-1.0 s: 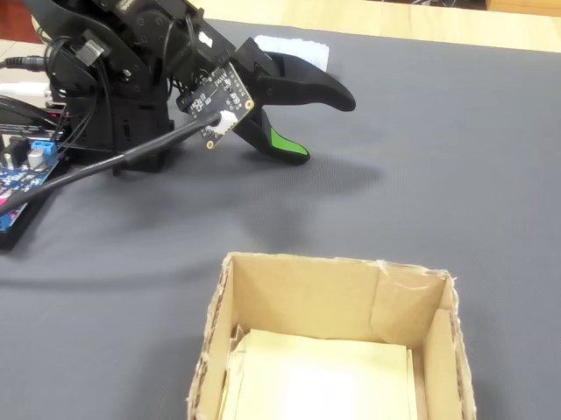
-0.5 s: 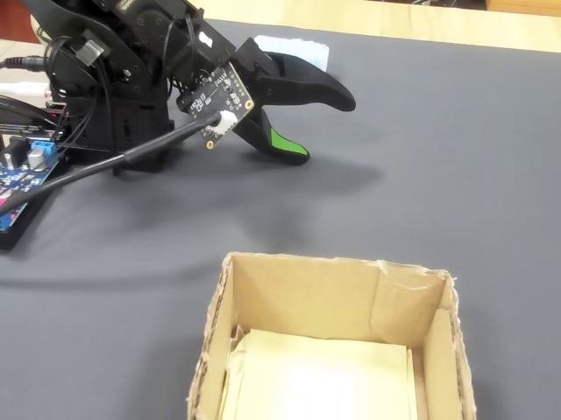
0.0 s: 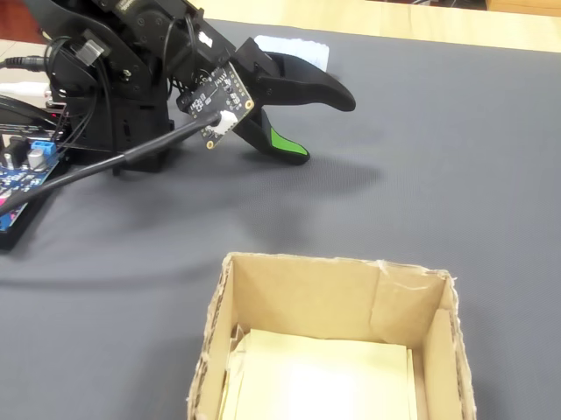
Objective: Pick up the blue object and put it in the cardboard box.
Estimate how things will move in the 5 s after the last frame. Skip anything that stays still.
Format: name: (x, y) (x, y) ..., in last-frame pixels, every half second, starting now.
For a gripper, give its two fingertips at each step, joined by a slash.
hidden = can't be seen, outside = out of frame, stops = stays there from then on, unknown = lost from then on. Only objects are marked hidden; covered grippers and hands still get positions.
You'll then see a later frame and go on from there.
light blue cloth roll: (290, 61) (290, 61) (290, 61) (290, 61) (290, 61) (290, 61) (290, 61) (290, 61) (290, 61) (292, 63) (323, 51)
black gripper with green pad: (352, 106)/(307, 157) (352, 106)/(307, 157) (352, 106)/(307, 157) (352, 106)/(307, 157) (352, 106)/(307, 157) (351, 105)/(301, 153) (340, 50)/(293, 102) (283, 52)/(279, 42) (269, 66)/(279, 40) (271, 91)/(284, 58) (308, 75)/(318, 49)

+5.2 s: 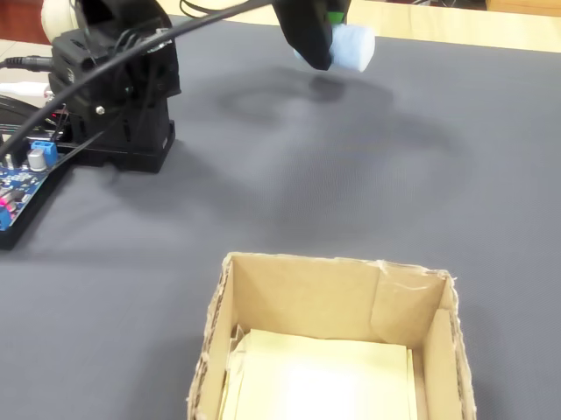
light blue cloth roll: (335, 46) (406, 44) (409, 87) (366, 160) (344, 242) (350, 358) (356, 412) stops
black gripper with green pad: (323, 68)/(331, 45) (420, 33)/(398, 60) (435, 72)/(404, 105) (396, 159)/(370, 170) (376, 252)/(351, 247) (371, 272)/(349, 286) (387, 172)/(362, 217) (395, 81)/(363, 140) (376, 83)/(341, 139) (364, 102)/(323, 154) (352, 120)/(307, 165)

